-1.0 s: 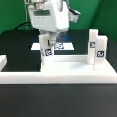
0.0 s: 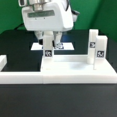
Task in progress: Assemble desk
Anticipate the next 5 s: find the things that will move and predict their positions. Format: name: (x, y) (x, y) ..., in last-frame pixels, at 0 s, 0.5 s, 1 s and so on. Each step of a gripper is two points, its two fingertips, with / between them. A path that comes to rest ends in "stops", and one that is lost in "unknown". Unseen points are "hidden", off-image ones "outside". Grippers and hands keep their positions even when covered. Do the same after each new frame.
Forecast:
gripper: (43, 45)/(55, 46) (40, 44)/(61, 44) (42, 43)/(54, 43) (45, 43)/(50, 44) (46, 43)/(46, 45) (44, 45)/(57, 46) (39, 48)/(60, 47) (43, 48)/(52, 48) (47, 47)/(51, 48) (47, 47)/(46, 49) (46, 46)/(54, 47)

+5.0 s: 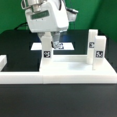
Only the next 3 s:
white desk leg: (47, 53) (47, 53) (48, 53) (49, 51) (48, 52) (47, 53) (47, 53)
gripper: (46, 46)/(54, 47) (39, 46)/(57, 45) (43, 46)/(55, 45) (43, 45)/(48, 46) (45, 44)/(45, 46) (48, 44)/(45, 47) (50, 43)/(44, 50)

